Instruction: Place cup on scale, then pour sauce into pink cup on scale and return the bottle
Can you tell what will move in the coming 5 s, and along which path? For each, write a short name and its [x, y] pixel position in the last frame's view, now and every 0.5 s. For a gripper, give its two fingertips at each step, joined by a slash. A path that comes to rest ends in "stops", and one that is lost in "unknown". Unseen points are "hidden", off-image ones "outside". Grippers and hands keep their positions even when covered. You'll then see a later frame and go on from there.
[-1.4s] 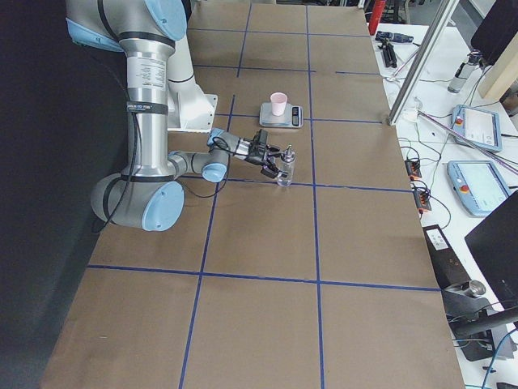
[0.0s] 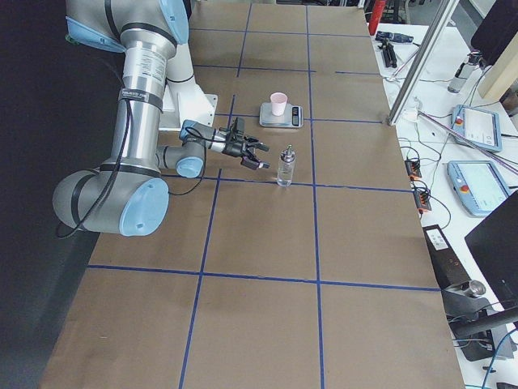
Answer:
robot's right gripper: [269, 149]/[270, 164] [277, 145]/[278, 159] [293, 145]/[295, 159] [304, 162]/[311, 180] [286, 198]/[294, 221] [274, 223]/[284, 248] [270, 235]/[277, 263] [282, 250]/[291, 277] [289, 250]/[295, 277] [288, 237]/[289, 265] [290, 234]/[290, 262]

